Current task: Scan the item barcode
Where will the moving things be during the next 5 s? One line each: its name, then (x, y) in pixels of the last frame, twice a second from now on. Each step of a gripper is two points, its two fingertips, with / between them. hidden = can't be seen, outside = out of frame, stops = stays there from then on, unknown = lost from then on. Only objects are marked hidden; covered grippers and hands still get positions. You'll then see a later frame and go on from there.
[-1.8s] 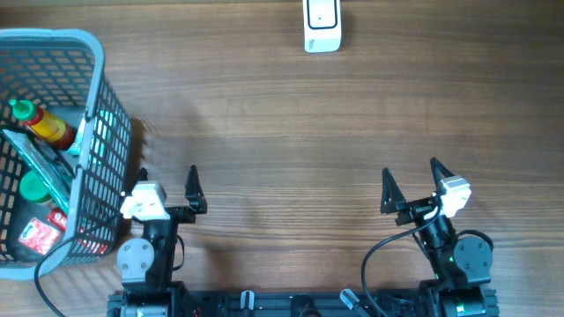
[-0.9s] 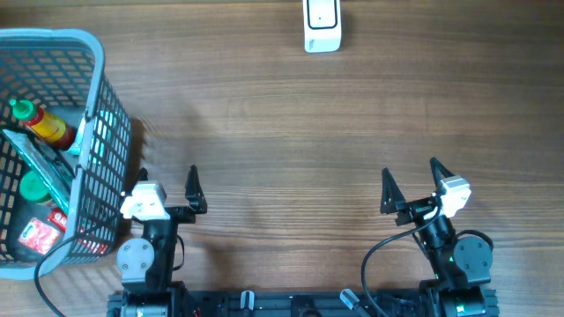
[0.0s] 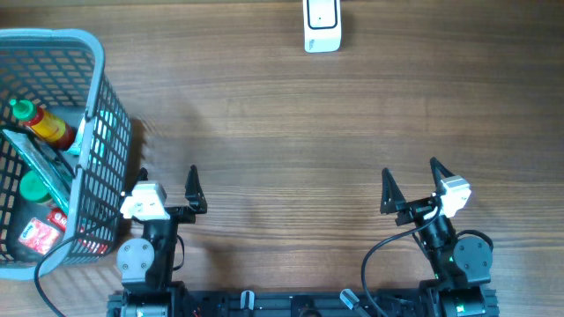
green 3M packet: (41, 167) (41, 167) (41, 167) (41, 167) hidden hidden hidden (41, 167) (41, 167) (41, 165) (38, 121)
robot's left gripper: (146, 169)/(192, 166) (158, 164)/(203, 167) (131, 148)/(186, 160) (135, 121)/(187, 127) (96, 109)/(160, 112) (9, 70)/(75, 41) (8, 75)/(73, 47) outside/(21, 119) (54, 199)/(77, 155) (92, 184)/(92, 183) (25, 120)/(25, 120)

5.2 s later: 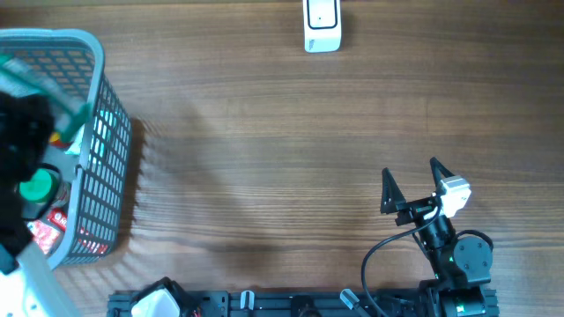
green 3M packet: (37, 92) (164, 97) (214, 100) (274, 110) (299, 114) (294, 145) (293, 151) stops
robot's left gripper: (45, 98)/(45, 97) (217, 132)/(217, 131) (227, 147)/(227, 147) (278, 152)/(279, 152) (301, 154)/(302, 153) (253, 191)/(291, 180) (140, 91)/(193, 68) (10, 195)/(14, 140) (59, 204)/(39, 167) (61, 209)/(41, 173) (51, 209)/(32, 170)

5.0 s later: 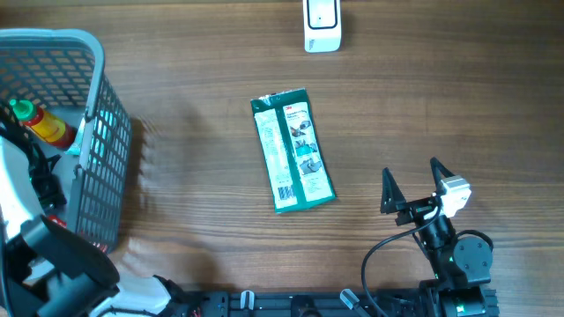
green-lidded jar: hidden (42, 183) (42, 183) (34, 172) (3, 128) hidden hidden hidden (319, 100) stops
robot's left gripper: (51, 209)/(32, 170) (41, 212)/(26, 170) (54, 209)/(32, 175) (54, 210)/(46, 191) outside (196, 99)/(225, 89) (268, 78)/(299, 72) (291, 91)/(317, 82) (308, 98)/(332, 96) (311, 104)/(349, 103) (310, 113)/(348, 108)

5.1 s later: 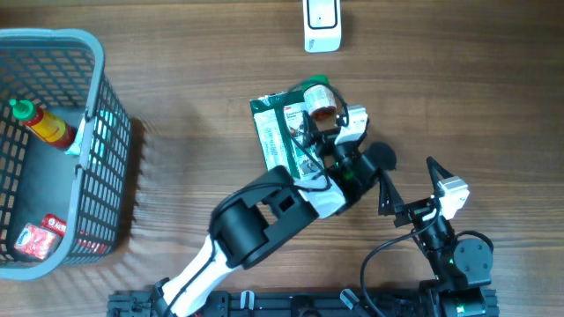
red sauce bottle with yellow label: (45, 125) (45, 125) (45, 125) (45, 125) (45, 125) (45, 125) (45, 120) (35, 90) (136, 94) (271, 122) (326, 131)
robot's left gripper: (306, 109)/(344, 102) (226, 59)/(264, 36) (15, 69)/(51, 1) outside outside (8, 135)/(17, 89) (14, 117)/(18, 102) outside (128, 81)/(139, 69) (257, 90)/(272, 87) (341, 106)/(359, 114)

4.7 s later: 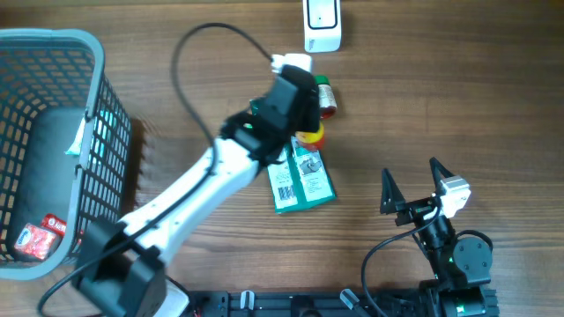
red sauce bottle with yellow label: (308, 130) (338, 131) (339, 131) (340, 130) (340, 130) (340, 130) (340, 130) (343, 129) (349, 126) (359, 119) (369, 112)
light teal wipes pack: (90, 135) (90, 135) hidden hidden (90, 135) (90, 133) (99, 115) (171, 114) (330, 151) (337, 156) (343, 161)
robot's left gripper: (302, 97)/(318, 99) (340, 100)/(365, 113) (232, 42)/(293, 47) (9, 135)/(26, 81) (69, 160)/(74, 119) (93, 139)/(93, 138) (17, 110)/(18, 109) (175, 117)/(175, 117) (313, 148)/(313, 148) (332, 162)/(337, 161) (265, 95)/(294, 87)

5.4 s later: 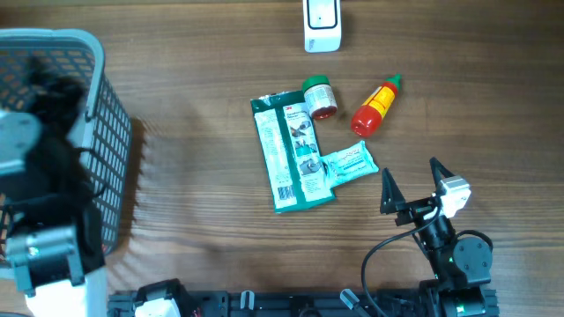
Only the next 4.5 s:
long red sachet: (74, 235) (74, 235) (74, 235) (76, 231) (83, 214) (16, 134) (148, 133) (240, 146) (317, 140) (321, 125)
robot's left gripper: (12, 107)/(43, 56) (50, 206)/(53, 170) (59, 240)/(69, 197) (72, 239)/(74, 208) (80, 212)/(80, 212) outside (142, 111)/(143, 111) (241, 132)/(242, 132) (319, 122)/(320, 122) (313, 119)/(315, 113)

